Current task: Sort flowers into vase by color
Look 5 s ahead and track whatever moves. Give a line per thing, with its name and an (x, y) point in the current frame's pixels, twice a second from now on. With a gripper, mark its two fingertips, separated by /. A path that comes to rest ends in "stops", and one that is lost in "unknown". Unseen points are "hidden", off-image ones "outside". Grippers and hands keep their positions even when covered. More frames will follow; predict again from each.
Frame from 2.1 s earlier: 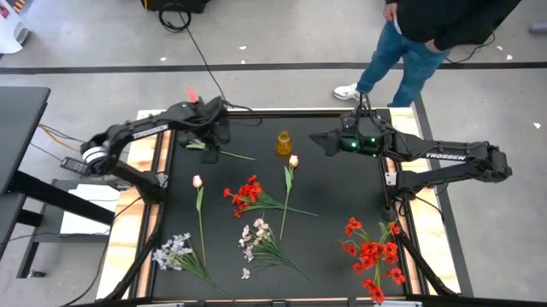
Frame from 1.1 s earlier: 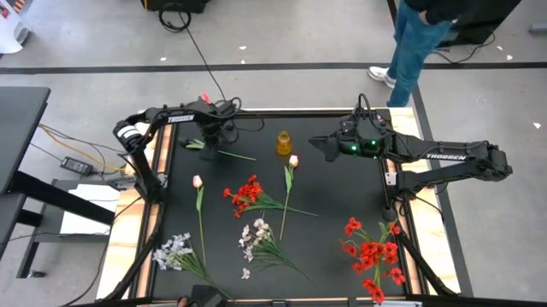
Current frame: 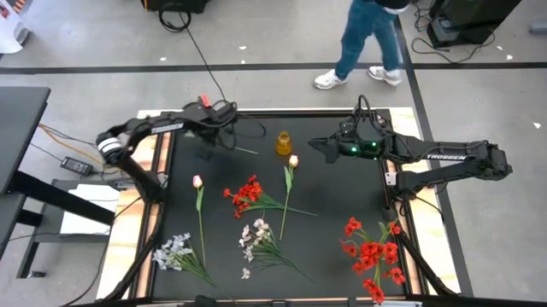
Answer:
dark purple tulip: (217, 142) (250, 138) (271, 153) (277, 158) (283, 162) (290, 150) (296, 138) (304, 129) (316, 136) (332, 142) (362, 147)
robot's left gripper: (214, 141)/(214, 141) (253, 138)/(252, 139) (273, 157)/(272, 157) (282, 162)/(282, 162) (286, 166)/(285, 166) (287, 163)/(287, 163) (277, 134)/(279, 145) (249, 123)/(251, 133) (234, 132)/(233, 143) (227, 130)/(223, 143) (227, 130)/(224, 144)
robot's right gripper: (309, 142)/(312, 140) (306, 145)/(308, 143) (290, 152)/(289, 151) (282, 167)/(280, 165) (282, 173)/(280, 172) (281, 176)/(280, 176) (281, 157)/(281, 157) (291, 140)/(291, 140) (294, 149)/(294, 148) (318, 150)/(318, 149) (342, 160)/(342, 160)

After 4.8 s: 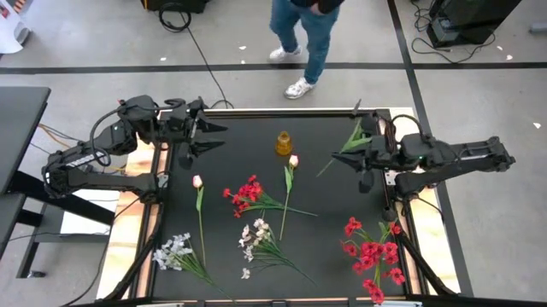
dark purple tulip: (350, 142) (380, 153) (404, 173) (423, 185) (433, 195) (426, 203) (410, 210) (400, 217) (398, 224) (398, 228) (398, 231)
robot's right gripper: (333, 154)/(334, 154) (364, 166)/(364, 166) (392, 188)/(391, 187) (418, 210)/(417, 209) (421, 218)/(421, 218) (405, 230)/(405, 230) (398, 240)/(394, 238) (399, 242)/(387, 238) (412, 241)/(399, 238) (431, 234)/(404, 224) (374, 196)/(360, 177)

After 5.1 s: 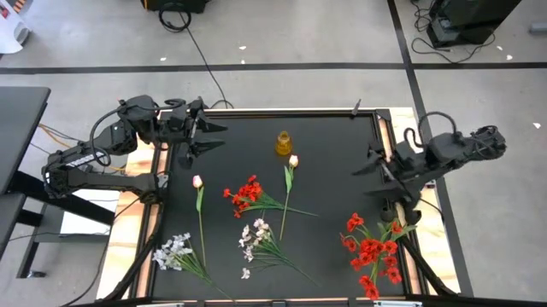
red flower bunch: (259, 199) (259, 199) (259, 199) (259, 199) (259, 199) (259, 199) (259, 199) (256, 199) (242, 189) (234, 160) (245, 141)
pink and white tulip: (288, 189) (288, 189) (288, 189) (288, 189) (288, 189) (288, 189) (288, 189) (286, 189) (279, 183) (294, 178) (295, 179)
robot's left gripper: (227, 130)/(224, 143) (227, 130)/(224, 144) (227, 127)/(225, 143) (227, 125)/(226, 142) (227, 125)/(226, 142) (227, 125)/(226, 142) (227, 125)/(226, 142) (227, 125)/(226, 142) (227, 125)/(226, 142) (223, 124)/(222, 141) (212, 125)/(210, 142)
robot's right gripper: (365, 193)/(353, 174) (312, 149)/(313, 137) (289, 150)/(297, 144) (283, 161)/(290, 154) (274, 191)/(277, 179) (272, 204)/(273, 188) (272, 211)/(272, 196) (271, 205)/(271, 201) (256, 196)/(256, 195) (244, 171)/(244, 170) (237, 157)/(237, 156)

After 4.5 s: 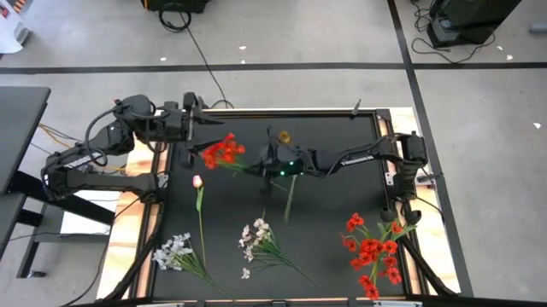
red flower bunch: (234, 160) (245, 141) (257, 123) (270, 107) (296, 107) (349, 108) (397, 129) (423, 150) (425, 148) (445, 163) (452, 156)
robot's left gripper: (223, 124)/(222, 141) (212, 125)/(210, 142) stops
robot's right gripper: (244, 171)/(244, 170) (237, 157)/(237, 156) (247, 143)/(247, 142) (268, 129)/(268, 128) (287, 124)/(287, 122) (335, 124)/(335, 122) (375, 143)/(374, 141) (401, 163)/(400, 162) (409, 155)/(408, 154) (425, 177)/(424, 176) (441, 166)/(440, 165)

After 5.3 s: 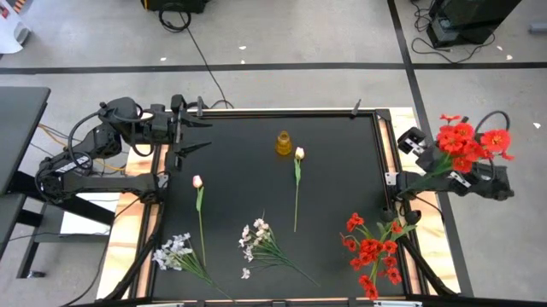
red flower bunch: (456, 153) (445, 176) (435, 198) (429, 222) (421, 240) (415, 240) (430, 247) (420, 254) (410, 262) (400, 260) (387, 260)
robot's right gripper: (434, 170)/(432, 169) (441, 190)/(440, 189) (423, 210)/(422, 209) (416, 234)/(415, 233) (410, 243)/(409, 242) (411, 247)/(410, 246) (423, 253)/(422, 252) (410, 259)/(409, 257) (406, 265)/(403, 261) (398, 260)/(395, 253) (401, 259)/(397, 250)

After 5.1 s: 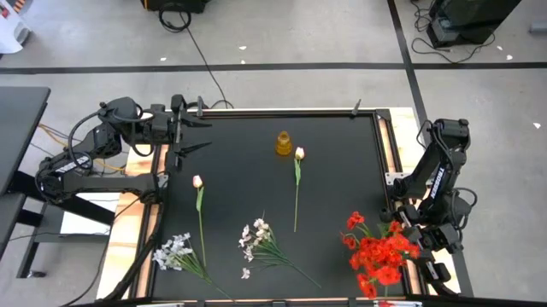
red flower bunch: (384, 260) (404, 258) (426, 213) (379, 142) (356, 106) (344, 106) (322, 105) (288, 142) (253, 178) (258, 182) (259, 182)
robot's right gripper: (401, 258)/(398, 252) (420, 251)/(419, 250) (436, 213)/(435, 212) (396, 153)/(396, 152) (367, 120)/(367, 120) (345, 117)/(346, 117) (326, 118)/(329, 118) (274, 154)/(274, 153) (263, 180)/(263, 177) (277, 194)/(279, 187) (276, 193)/(277, 181)

